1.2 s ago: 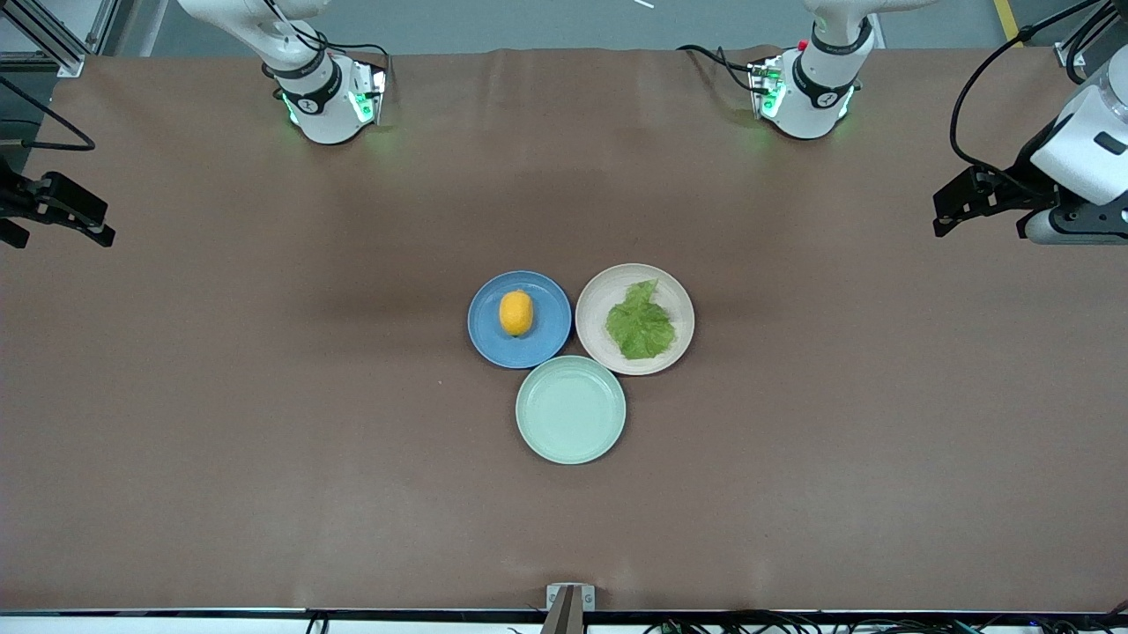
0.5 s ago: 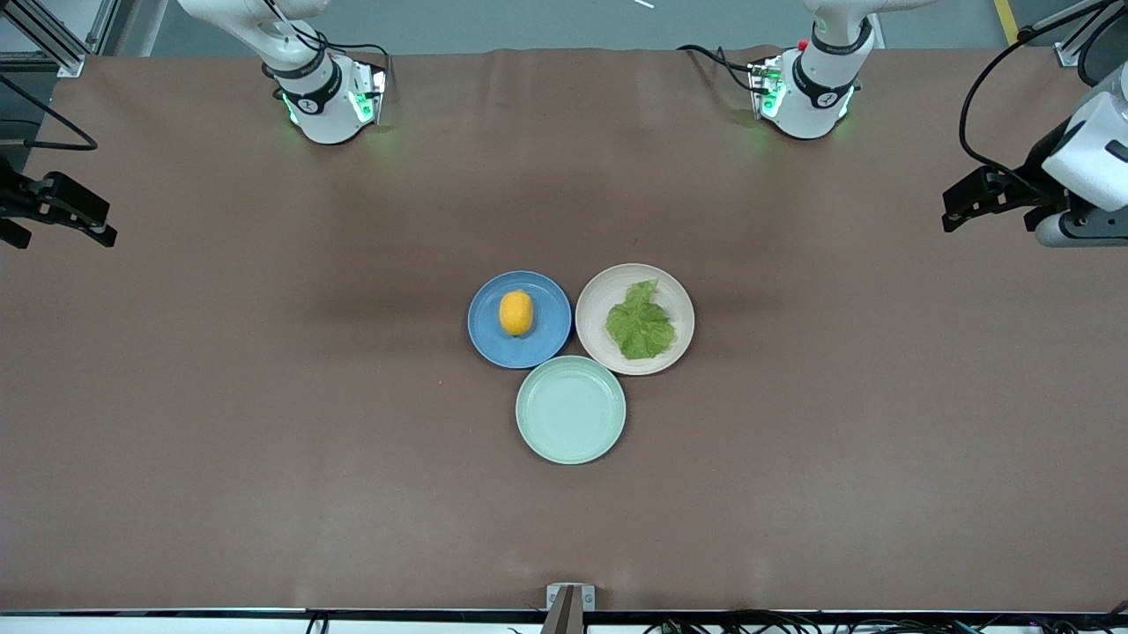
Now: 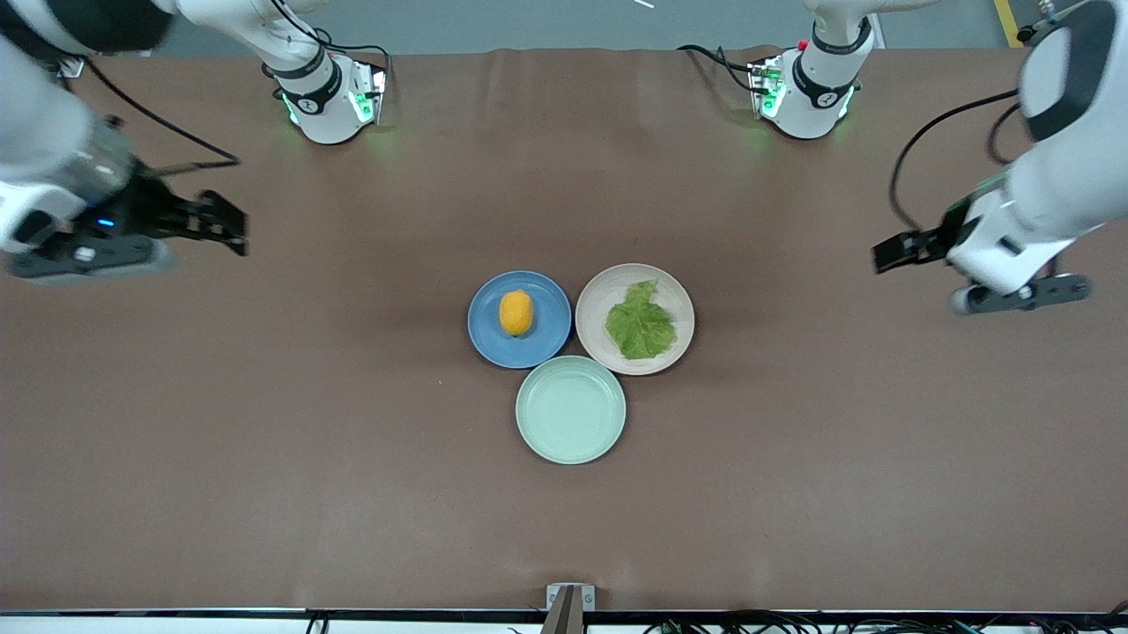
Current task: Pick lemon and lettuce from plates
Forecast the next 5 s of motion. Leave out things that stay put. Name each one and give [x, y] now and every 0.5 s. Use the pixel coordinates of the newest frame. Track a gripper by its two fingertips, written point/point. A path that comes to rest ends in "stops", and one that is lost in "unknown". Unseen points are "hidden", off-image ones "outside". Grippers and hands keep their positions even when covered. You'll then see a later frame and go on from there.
yellow lemon: [516, 313] [516, 313] [516, 313] [516, 313] [516, 313] [516, 313] [496, 317] [376, 336] [228, 359] [193, 363] [196, 361]
green lettuce leaf: [640, 322] [640, 322] [640, 322] [640, 322] [640, 322] [645, 329] [698, 360] [777, 379] [811, 380] stops
robot's left gripper: [881, 266]/[945, 259] [743, 312]/[784, 282] [671, 319]/[693, 286] [655, 331]/[668, 303] [646, 328]/[657, 305] [651, 326]/[652, 325] [708, 359]/[709, 357] [805, 379]/[806, 377] [823, 380]/[825, 375] [830, 388]/[840, 370] [870, 394]/[906, 358]
robot's right gripper: [165, 259]/[238, 249] [309, 277]/[373, 265] [441, 286]/[496, 277] [478, 303]/[526, 298] [488, 313]/[533, 309] [494, 317]/[529, 314] [497, 317]/[526, 315] [358, 325]/[393, 325] [186, 363]/[220, 361] stops

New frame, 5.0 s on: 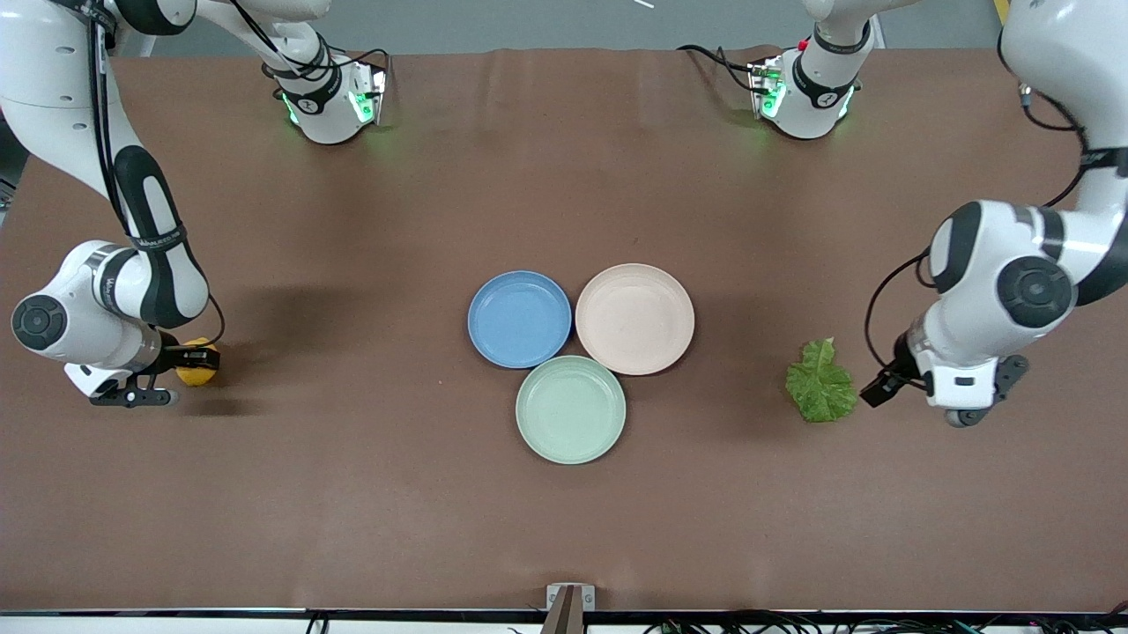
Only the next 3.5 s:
robot's left gripper: [869, 395]/[904, 358] [928, 357]/[986, 328] [962, 289]/[1037, 273] [968, 262]/[1047, 252] [972, 221]/[1047, 212] [965, 218]/[1041, 210] [963, 217]/[1038, 209] [942, 206]/[1014, 201]
robot's right gripper: [179, 364]/[211, 364] [124, 333]/[178, 329] [107, 272]/[168, 267] [98, 261]/[164, 259] [35, 259]/[109, 259] [44, 264]/[117, 263] stops

